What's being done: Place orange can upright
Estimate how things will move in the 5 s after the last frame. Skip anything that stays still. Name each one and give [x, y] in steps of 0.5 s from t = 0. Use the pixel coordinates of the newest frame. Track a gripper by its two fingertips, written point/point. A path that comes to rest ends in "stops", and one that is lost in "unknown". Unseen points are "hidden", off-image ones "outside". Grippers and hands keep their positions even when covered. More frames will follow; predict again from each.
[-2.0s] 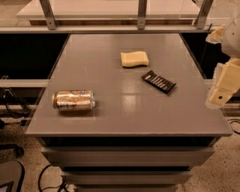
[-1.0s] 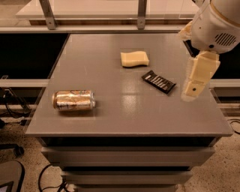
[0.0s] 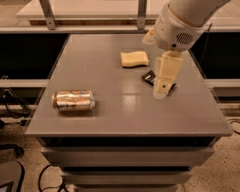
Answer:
robot gripper: [159, 96]/[144, 40] [146, 98]/[129, 45] [132, 100]/[114, 50] [118, 102]/[104, 53] [104, 103]/[94, 55] [89, 108]/[81, 60] [78, 111]/[73, 66] [74, 115]/[71, 70] [71, 118]/[69, 75] [69, 118]/[68, 81] [67, 112]/[67, 91]

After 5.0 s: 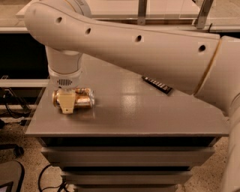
orange can: [73, 99] [72, 95] [75, 88] [82, 81] [92, 78] [103, 76] [110, 76] [113, 76] [116, 75] [112, 74] [103, 74]
robot gripper: [67, 112]/[67, 91] [67, 108]/[67, 88] [69, 100]/[70, 81] [74, 92]/[76, 74] [84, 87]/[87, 69] [94, 84]/[96, 66] [100, 82]/[103, 63] [103, 81]/[106, 63] [105, 80]/[109, 62] [101, 79]/[106, 60] [94, 79]/[98, 60]

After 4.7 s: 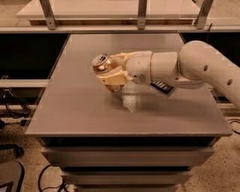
orange can: [108, 73] [101, 74] [97, 76] [96, 77] [94, 78] [92, 79] [90, 80] [90, 79] [90, 79] [91, 78] [93, 80]
robot gripper: [98, 78]/[103, 60] [92, 80]/[96, 61] [88, 81]/[93, 62] [87, 83]/[92, 63] [85, 84]/[90, 64] [83, 85]/[89, 65] [81, 85]/[87, 65] [80, 84]/[87, 65] [80, 84]/[87, 64] [80, 87]/[91, 61] [82, 100]/[101, 56]

